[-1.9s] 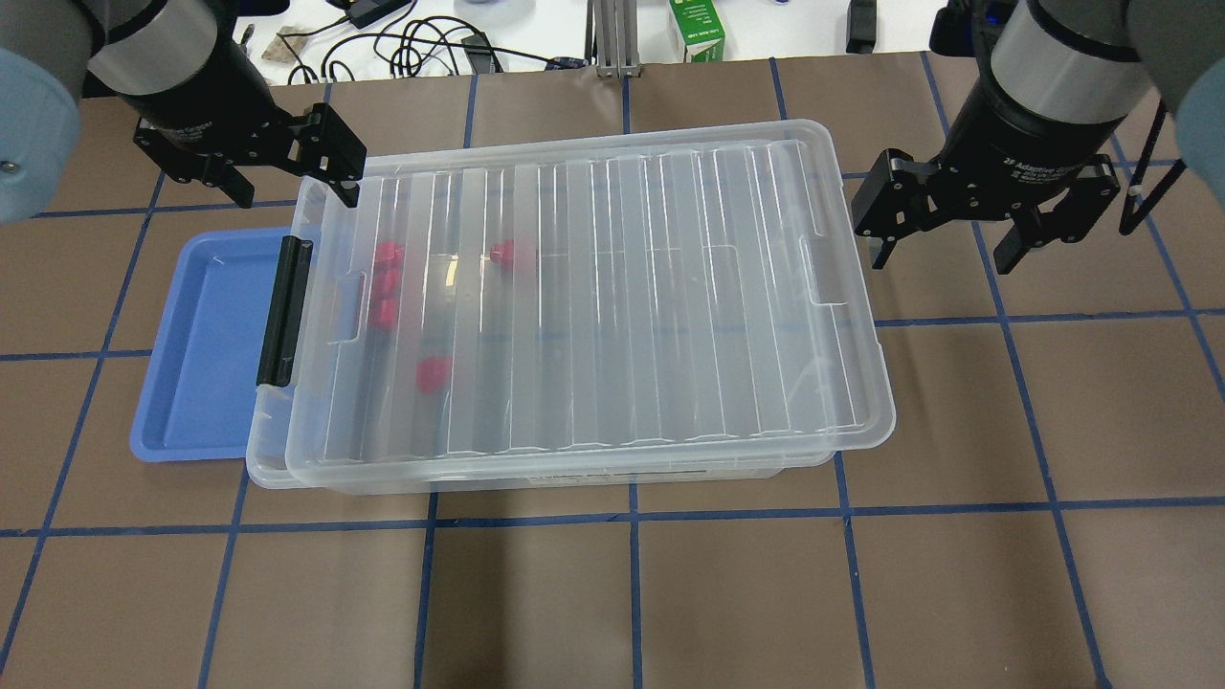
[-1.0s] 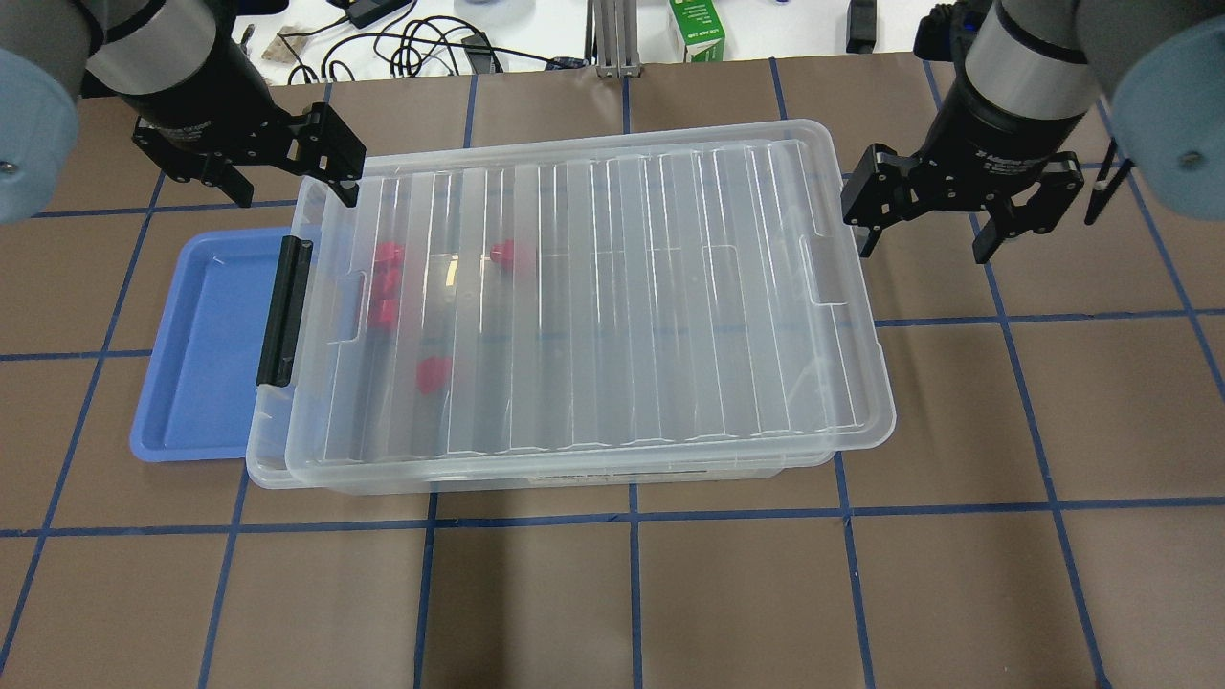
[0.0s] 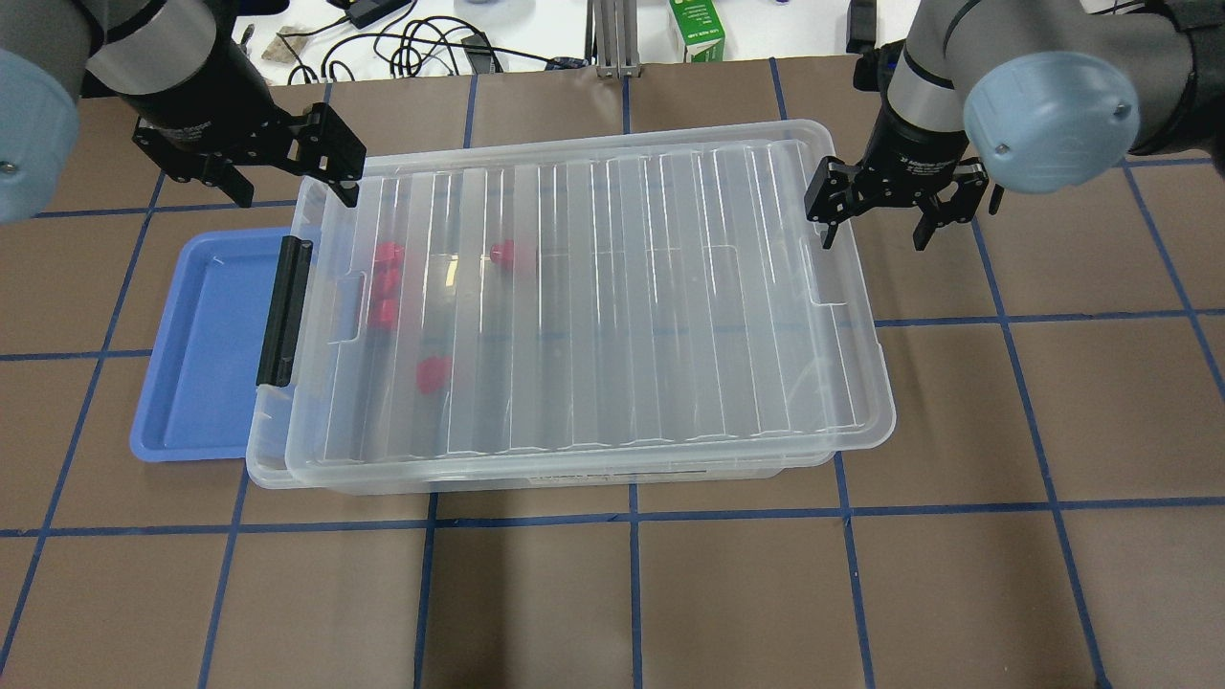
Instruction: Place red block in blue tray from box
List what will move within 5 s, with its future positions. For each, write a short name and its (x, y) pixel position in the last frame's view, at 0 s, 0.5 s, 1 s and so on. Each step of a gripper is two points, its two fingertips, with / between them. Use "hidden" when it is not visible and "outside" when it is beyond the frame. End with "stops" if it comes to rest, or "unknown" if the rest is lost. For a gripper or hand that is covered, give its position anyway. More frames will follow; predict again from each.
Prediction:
clear plastic box lid: (578, 300) (578, 300) (578, 300) (598, 299) (625, 297) (661, 294) (687, 292) (709, 290) (730, 289) (739, 289) (745, 289)
robot's left gripper: (254, 199)/(350, 198) (254, 199)/(351, 197) (254, 199)/(351, 197) (254, 199)/(351, 197) (254, 199)/(351, 197) (257, 204)/(353, 204) (261, 208)/(356, 208) (263, 209)/(358, 208) (264, 210)/(359, 209) (268, 216)/(361, 219) (297, 265)/(376, 287)
robot's right gripper: (830, 241)/(915, 242) (825, 248)/(907, 249) (824, 250)/(905, 251) (854, 247)/(935, 247) (876, 241)/(958, 241) (916, 234)/(999, 233) (941, 231)/(1023, 228) (964, 231)/(1046, 226) (978, 230)/(1060, 223) (991, 230)/(1073, 222) (993, 228)/(1074, 219)

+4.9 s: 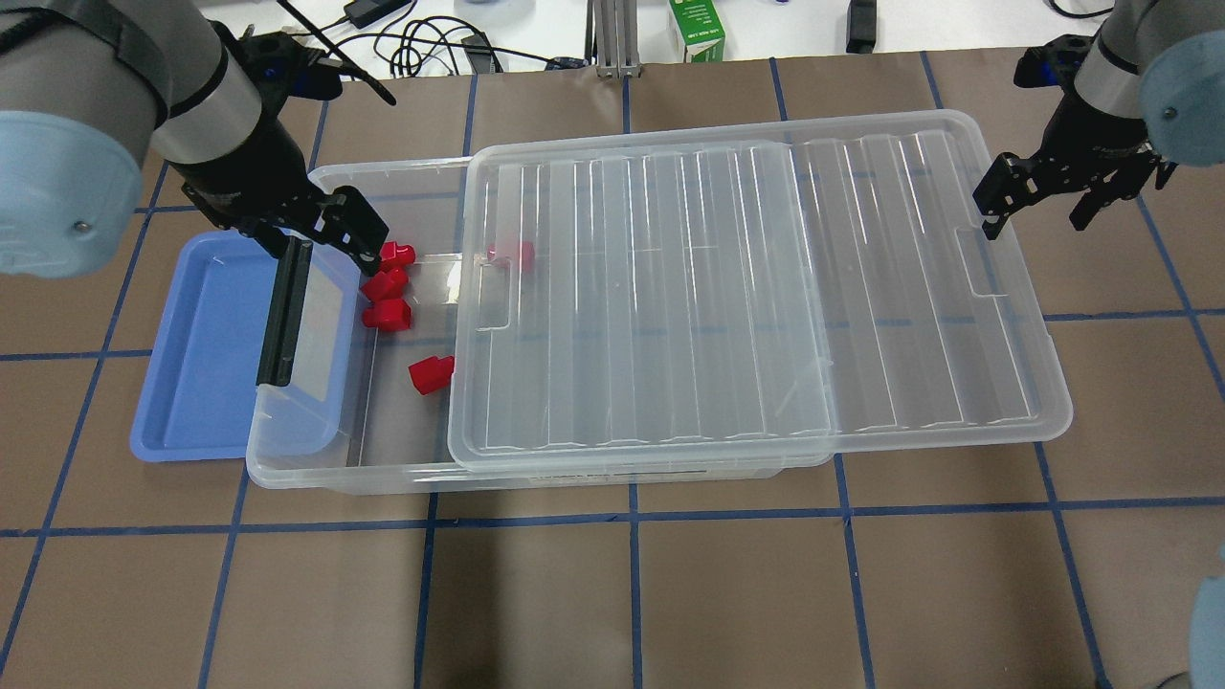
robot's left gripper: (288, 252)/(372, 268) (312, 301)/(378, 332) (334, 327)/(390, 358) (359, 343)/(411, 375) (369, 358)/(420, 390) (378, 368)/(429, 398) (391, 369)/(441, 397) (393, 367)/(443, 394) (395, 351)/(444, 379) (401, 359)/(447, 385) (412, 369)/(442, 386)
robot's right gripper: (992, 231)/(1074, 222) (1000, 209)/(1085, 200) (1027, 209)/(1128, 201) (999, 241)/(1113, 239) (919, 277)/(1032, 275) (900, 277)/(1013, 279) stops

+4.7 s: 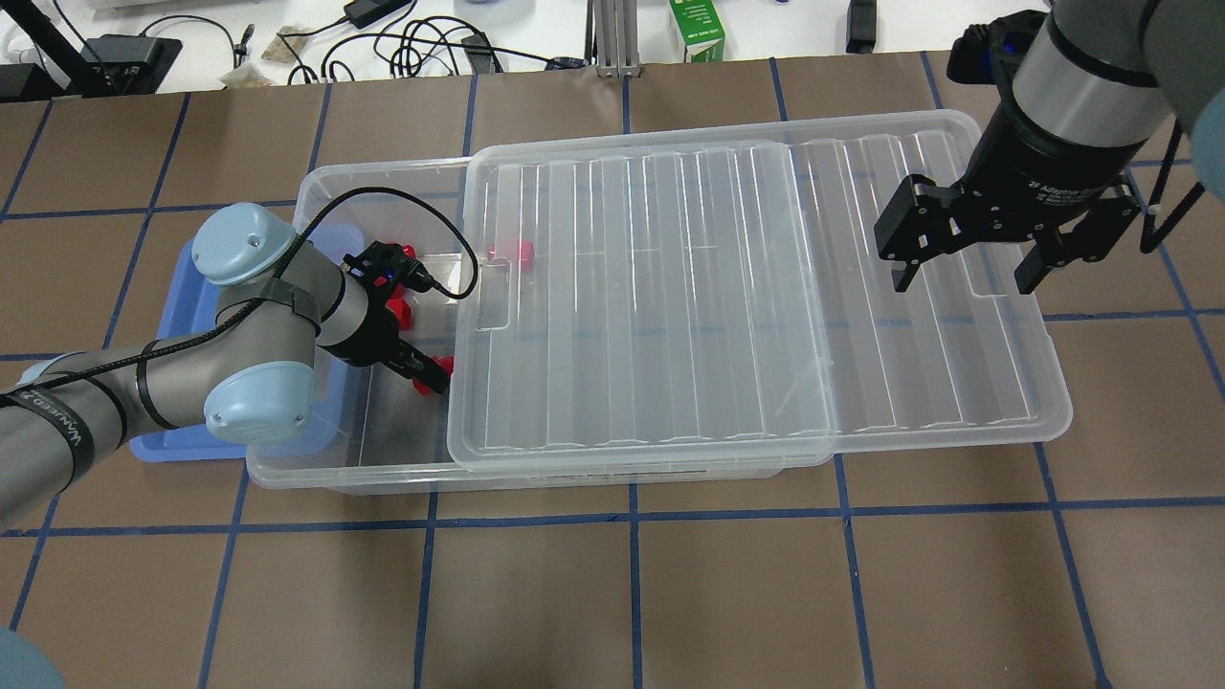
red block: (433, 373) (430, 362) (427, 351) (421, 336) (376, 303) (276, 276) (194, 284) (201, 305) (243, 332) stops
robot's left gripper: (405, 364)/(445, 386) (413, 369)/(441, 385) (416, 367)/(434, 376) (405, 349)/(423, 359) (378, 323)/(400, 331) (260, 288)/(286, 290) (158, 305)/(184, 303) (196, 321)/(218, 318) (227, 341)/(250, 338) (177, 315)/(239, 307) (157, 236)/(235, 227)
robot's right gripper: (902, 282)/(1015, 284) (902, 283)/(1015, 284) (902, 282)/(1015, 284) (902, 282)/(1015, 284) (901, 282)/(1014, 284) (901, 281)/(1013, 284) (901, 282)/(1014, 284) (900, 282)/(1012, 284) (900, 281)/(1012, 283) (901, 279)/(1012, 282) (941, 260)/(1051, 266)

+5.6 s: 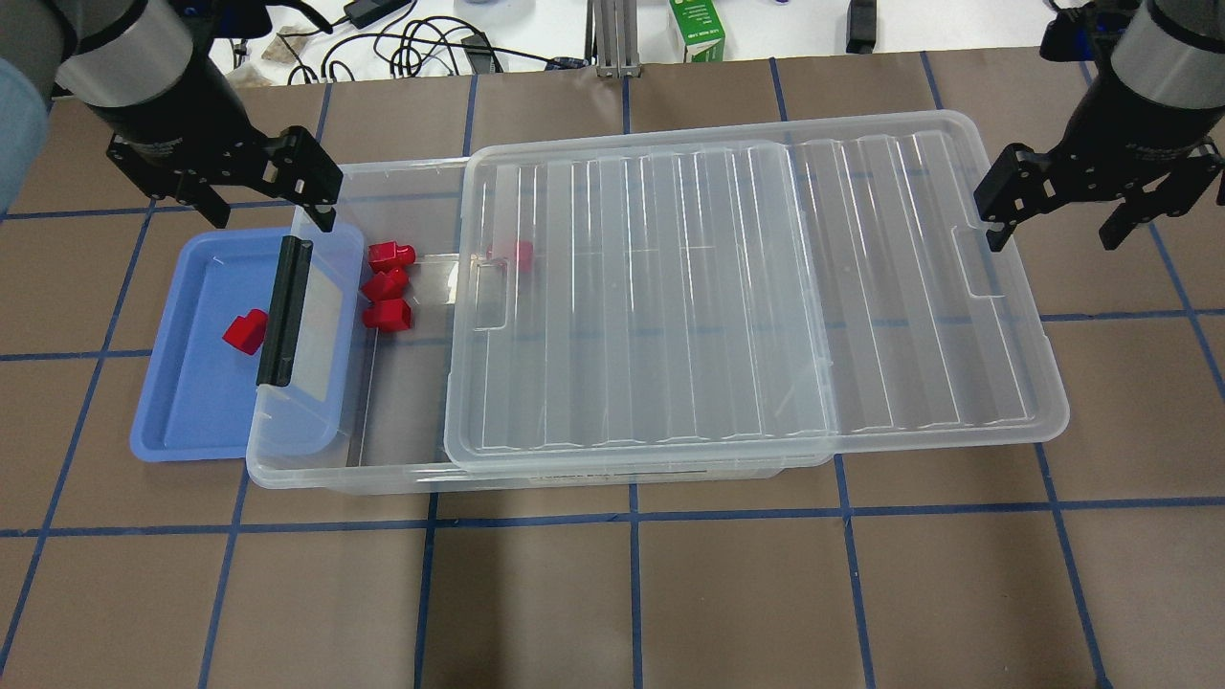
clear plastic box lid: (743, 289) (743, 289) (743, 289) (743, 289) (743, 289) (739, 289) (713, 291) (668, 295) (616, 297) (584, 299) (578, 300)
robot's left gripper: (227, 219)/(324, 221) (247, 208)/(344, 211) stops
robot's right gripper: (995, 242)/(1100, 240) (1021, 233)/(1119, 227) (1056, 230)/(1147, 220) (1040, 249)/(1124, 240) (1028, 260)/(1110, 252) (1018, 261)/(1099, 253) (994, 263)/(1075, 257) (948, 263)/(1029, 259) (895, 264)/(976, 264) (865, 267)/(947, 269) (860, 267)/(941, 269)

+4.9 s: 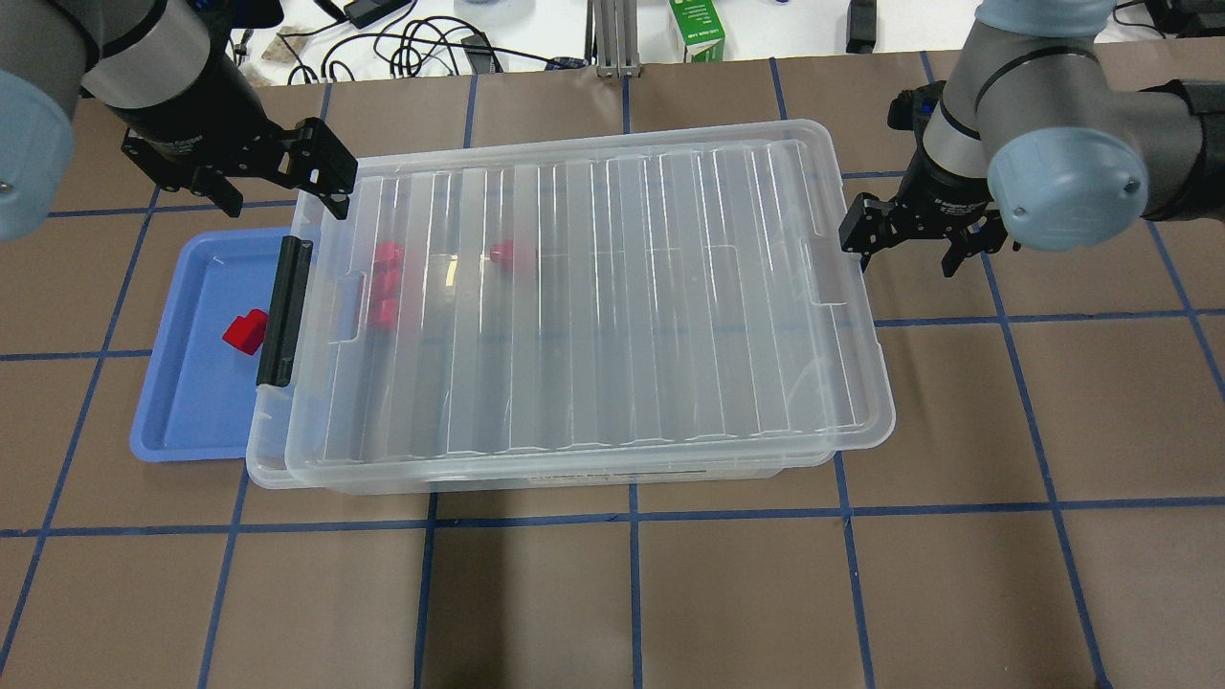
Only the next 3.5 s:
robot's right gripper: (862, 267)/(943, 269) (863, 258)/(945, 259) (891, 235)/(983, 235) (899, 248)/(1005, 248) (859, 291)/(966, 289) (871, 305)/(979, 300) stops

